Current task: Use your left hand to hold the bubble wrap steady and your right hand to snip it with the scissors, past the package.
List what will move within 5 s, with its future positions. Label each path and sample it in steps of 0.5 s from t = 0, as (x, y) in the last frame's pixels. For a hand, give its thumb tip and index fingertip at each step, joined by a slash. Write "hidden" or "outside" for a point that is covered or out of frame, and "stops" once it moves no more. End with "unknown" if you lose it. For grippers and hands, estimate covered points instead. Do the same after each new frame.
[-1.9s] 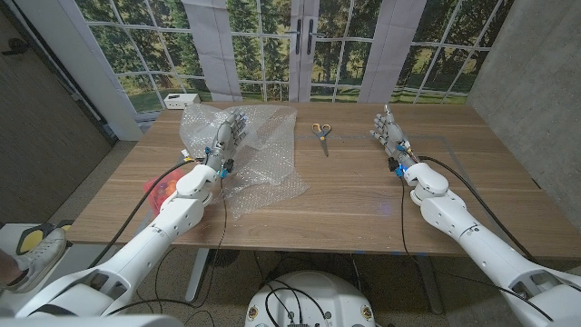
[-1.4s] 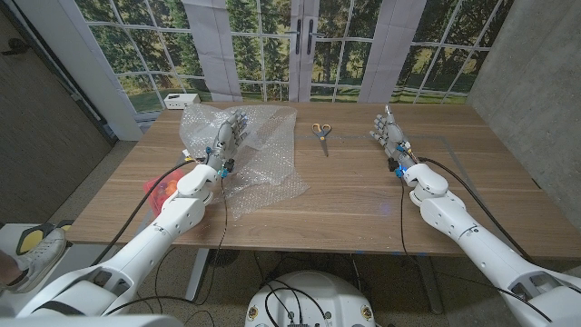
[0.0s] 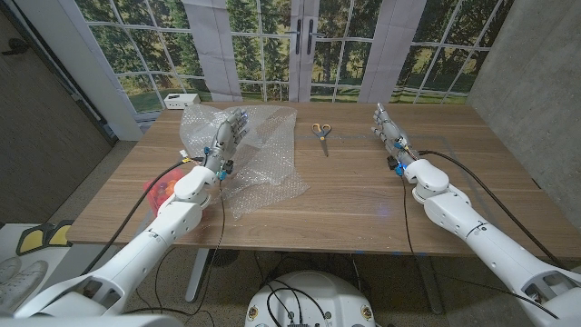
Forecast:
right robot hand: (379, 104)/(376, 112) (373, 108)/(374, 116) (366, 110)/(372, 115) (361, 112)/(371, 115) (357, 114)/(369, 114) (352, 114)/(366, 114) (347, 112)/(362, 111) (344, 111)/(360, 110) (342, 111)/(359, 109) (339, 107)/(358, 106) (337, 103)/(356, 104)

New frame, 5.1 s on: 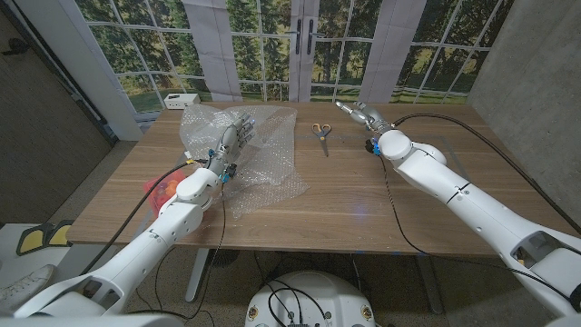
right robot hand: (337, 103)/(355, 104) (334, 104)/(353, 104) (334, 104)/(353, 104) (334, 104)/(354, 104) (332, 105)/(352, 103) (328, 106)/(348, 103) (326, 106)/(346, 102) (323, 106)/(345, 100) (321, 105)/(342, 99) (319, 106)/(339, 98) (317, 107)/(338, 98)

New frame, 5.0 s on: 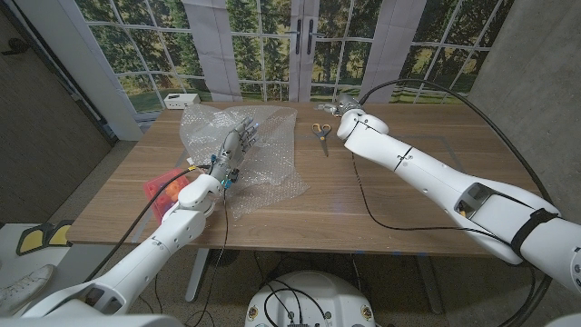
right robot hand: (317, 107)/(338, 98) (318, 109)/(336, 99) (317, 112)/(335, 101) (317, 115)/(334, 104) (317, 118)/(334, 106) (318, 120)/(333, 108) (318, 122)/(332, 110) (318, 124)/(332, 111) (317, 126)/(331, 113) stops

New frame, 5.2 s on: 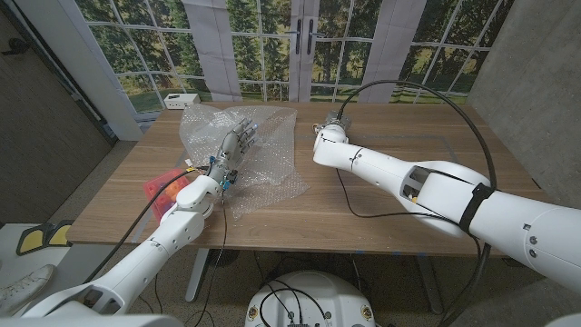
right robot hand: (316, 129)/(329, 117) (315, 130)/(327, 119) (315, 132)/(326, 121) (314, 133)/(325, 124) (314, 135)/(324, 126) (313, 136)/(323, 128) (313, 136)/(323, 129) (313, 137)/(322, 129) (312, 138)/(322, 130) stops

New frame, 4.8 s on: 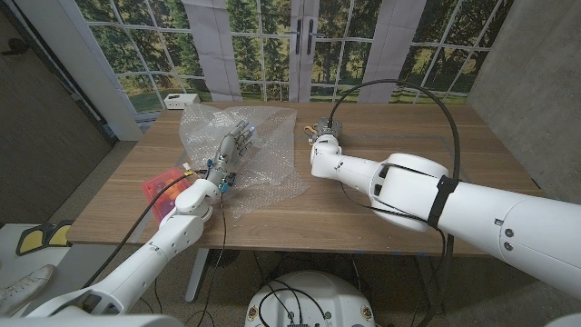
yellow and grey scissors: (320, 137) (320, 136) (321, 136) (321, 136) (321, 137) (322, 136) (322, 130) (322, 126) stops
right robot hand: (310, 141)/(319, 130) (310, 141)/(319, 130) (311, 141)/(319, 130) (312, 141)/(320, 130) (313, 141)/(321, 130) (315, 139)/(323, 129) (318, 134)/(325, 123) (319, 130)/(327, 119) (320, 127)/(328, 116) stops

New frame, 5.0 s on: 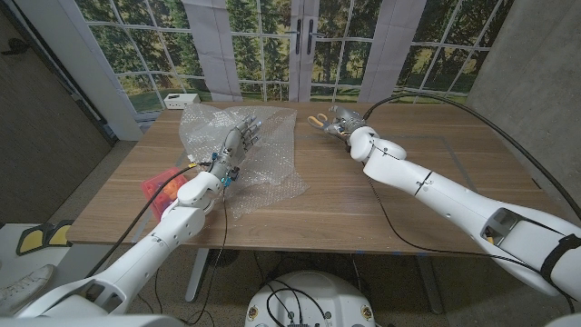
yellow and grey scissors: (326, 125) (327, 127) (328, 128) (331, 127) (336, 126) (338, 126) (338, 127) (338, 128) (336, 131) (334, 133) (333, 134)
left robot hand: (249, 118)/(254, 116) (249, 118)/(255, 116) (250, 118)/(256, 116) (250, 118)/(257, 116) (250, 117)/(257, 116) (252, 117)/(260, 115) (254, 118)/(264, 114) (256, 118)/(267, 114) (257, 117)/(270, 112) stops
right robot hand: (324, 128)/(331, 117) (326, 129)/(333, 118) (328, 129)/(335, 119) (333, 128)/(338, 118) (338, 128)/(342, 118) (340, 128)/(344, 118) (340, 129)/(344, 118) (340, 130)/(343, 119) (338, 131)/(341, 120) stops

